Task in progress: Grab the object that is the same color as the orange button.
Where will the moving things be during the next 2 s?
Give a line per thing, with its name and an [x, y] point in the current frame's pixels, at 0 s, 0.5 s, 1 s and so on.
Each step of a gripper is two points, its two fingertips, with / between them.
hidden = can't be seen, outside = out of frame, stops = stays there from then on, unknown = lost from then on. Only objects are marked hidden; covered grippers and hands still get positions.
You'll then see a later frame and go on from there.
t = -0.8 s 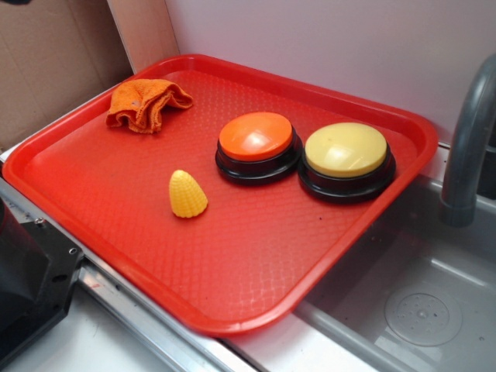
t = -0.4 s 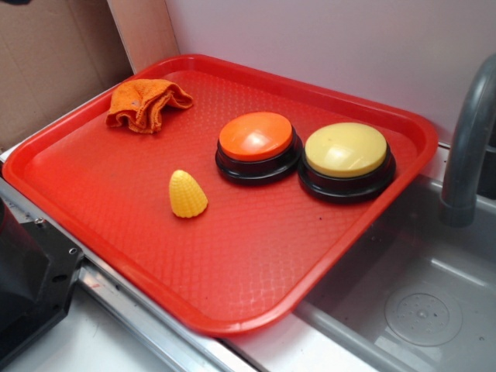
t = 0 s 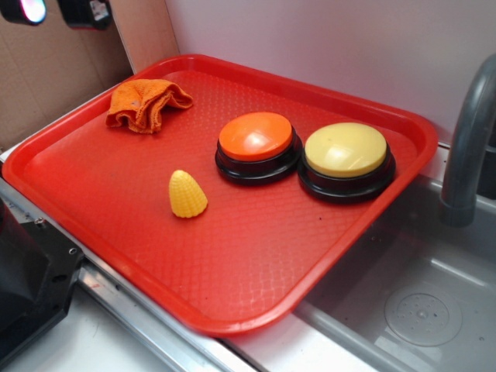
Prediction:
orange cloth: [146, 104] [148, 107] [150, 110] [141, 105] [125, 96]
robot's right gripper: [51, 28]/[103, 31] [95, 70]/[142, 57] [121, 111]/[166, 106] [137, 121]/[165, 120] [113, 95]/[129, 95]

